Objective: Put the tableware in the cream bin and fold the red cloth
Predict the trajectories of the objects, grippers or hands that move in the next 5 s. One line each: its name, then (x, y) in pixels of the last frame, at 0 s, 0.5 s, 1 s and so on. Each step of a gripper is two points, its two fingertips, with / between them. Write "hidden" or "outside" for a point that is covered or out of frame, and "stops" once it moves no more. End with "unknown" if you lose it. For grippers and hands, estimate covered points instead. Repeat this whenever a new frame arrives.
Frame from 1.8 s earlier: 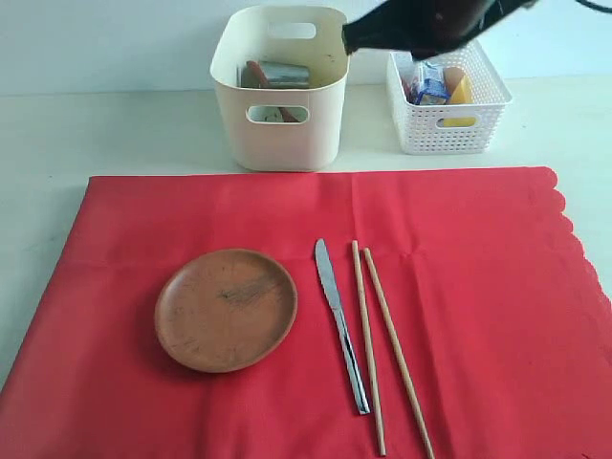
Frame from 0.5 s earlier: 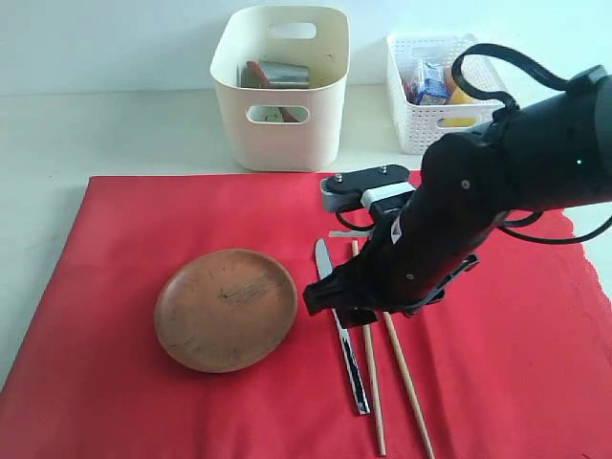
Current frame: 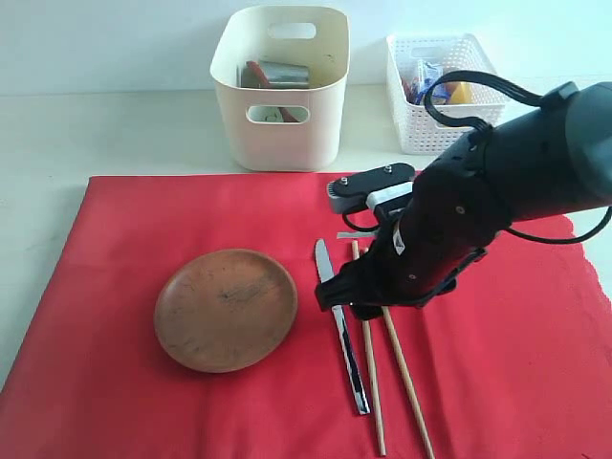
wooden chopstick: (369, 347) (377, 334) (385, 321) (369, 224) (338, 72) (312, 12) (291, 13) (239, 60) (277, 77) stops
wooden chopstick: (399, 354) (400, 343) (400, 331) (380, 235) (346, 81) (319, 18) (297, 17) (255, 61) (282, 76) stops
robot's right gripper: (352, 310)/(402, 293) (364, 314)/(391, 305) (370, 311)/(384, 306) (323, 175)/(338, 171) outside outside outside outside outside outside (328, 63)/(358, 57)

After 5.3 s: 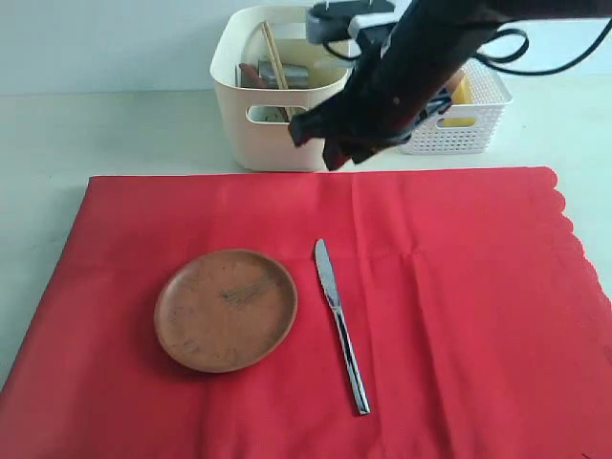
brown wooden plate: (226, 310) (226, 310) (223, 310) (220, 311) (221, 294) (240, 203) (258, 113) (274, 40) (274, 41) (274, 41) (279, 36)
robot's right gripper: (325, 161)/(351, 155) (296, 251)/(322, 241) (283, 295)/(309, 290) (259, 288)/(285, 285) (264, 294)/(280, 292) (238, 208)/(246, 208) (277, 93)/(285, 95) outside/(349, 3) (329, 28)/(335, 32) (322, 36)/(328, 41) (328, 28)/(334, 33)

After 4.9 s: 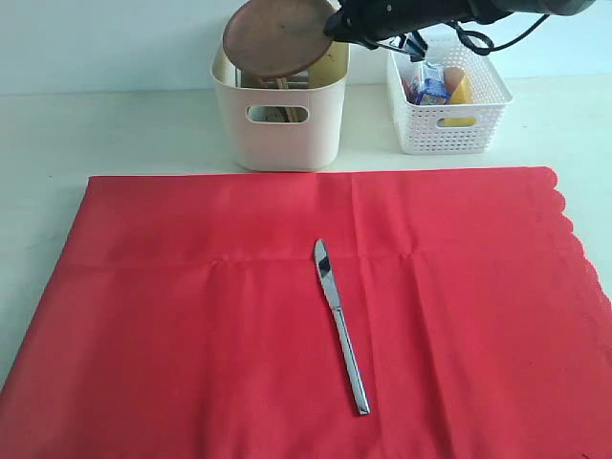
brown wooden plate: (279, 36) (279, 35) (279, 35) (279, 35) (282, 39) (288, 48) (292, 57) (296, 65) (300, 70) (288, 87) (282, 96)
robot's right gripper: (328, 29)/(334, 33) (328, 28)/(334, 33) (328, 28)/(334, 32) (328, 28)/(334, 32) (331, 30)/(336, 34) (334, 34)/(340, 38) (334, 34)/(340, 38) (333, 34)/(342, 39) (335, 34)/(344, 39) (339, 43)/(364, 49) (332, 24)/(374, 35)

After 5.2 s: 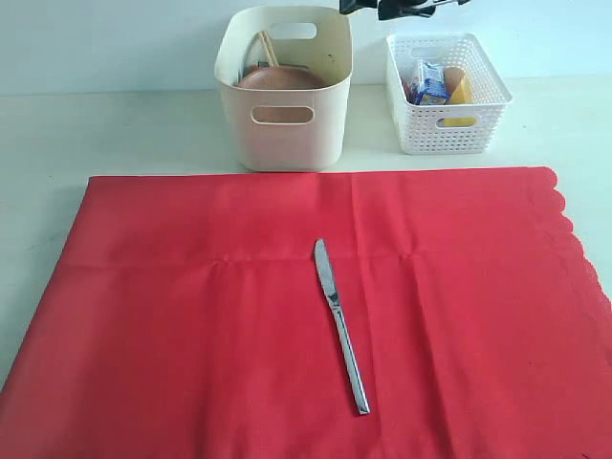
steel table knife: (341, 326) (341, 326) (341, 326) (341, 326) (350, 313) (332, 262) (327, 77) (318, 14) (295, 57) (299, 75) (311, 82)
robot's right gripper: (341, 7)/(379, 14) (383, 11)/(386, 11) (373, 146)/(376, 145) (321, 304)/(350, 283) (334, 313)/(344, 306) (317, 260)/(326, 254) (303, 68)/(313, 65) outside outside outside (286, 25)/(309, 24)

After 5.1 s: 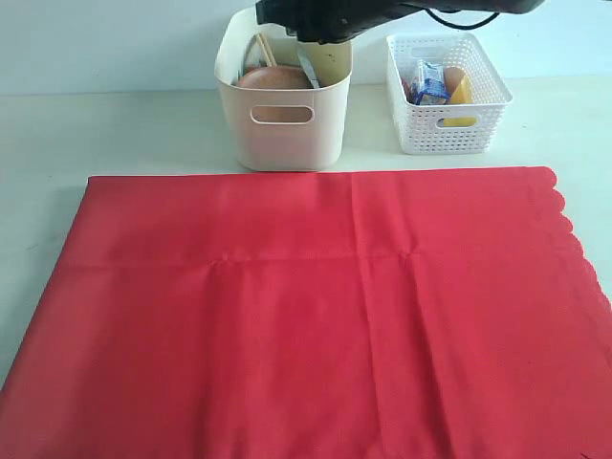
red cloth: (314, 323) (314, 323) (314, 323) (314, 323) (314, 323) (314, 323) (314, 323) (314, 323) (308, 323) (278, 321) (249, 319)
robot's left gripper: outside outside outside outside outside outside (4, 284)/(5, 284) (47, 290)/(114, 277) (87, 296)/(128, 291) (61, 295)/(65, 295) (21, 288)/(26, 287)
robot's right gripper: (286, 27)/(309, 26) outside (369, 90)/(369, 90) (401, 171)/(401, 171) (404, 182)/(404, 182) (406, 188)/(406, 188) (403, 201)/(403, 201) (402, 202)/(402, 202) (401, 203)/(401, 203) (395, 218)/(396, 218) (347, 321)/(347, 321)

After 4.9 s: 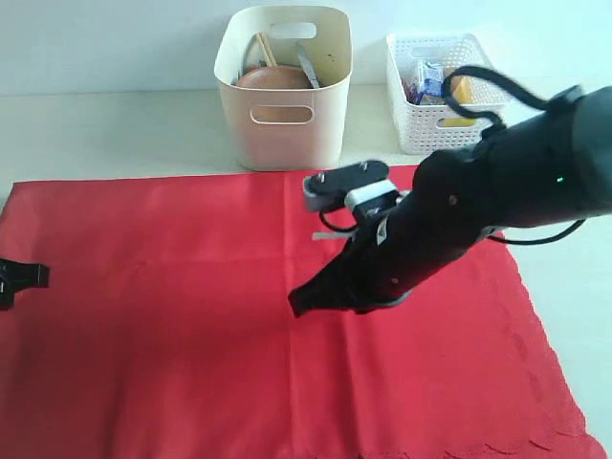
red cloth: (253, 320) (233, 314) (232, 314) (305, 308) (377, 314) (384, 325) (384, 325) (384, 325) (384, 325) (384, 325) (447, 316)
robot's left gripper: (27, 301)/(32, 301) (4, 196)/(9, 196) (30, 202)/(35, 202) (263, 214)/(268, 216) (481, 252)/(507, 263) (408, 269)/(461, 299) (386, 352)/(388, 353) outside (392, 351)/(394, 353) (148, 271)/(150, 272) (23, 258)/(26, 258)
robot's right gripper: (339, 295)/(339, 294) (321, 330)/(321, 330) (291, 321)/(291, 321) (442, 72)/(443, 72) (598, 61)/(598, 61) (607, 55)/(608, 54) (608, 55)/(609, 55) (607, 48)/(608, 48) (522, 129)/(523, 129) (394, 284)/(395, 284) (455, 291)/(456, 291)

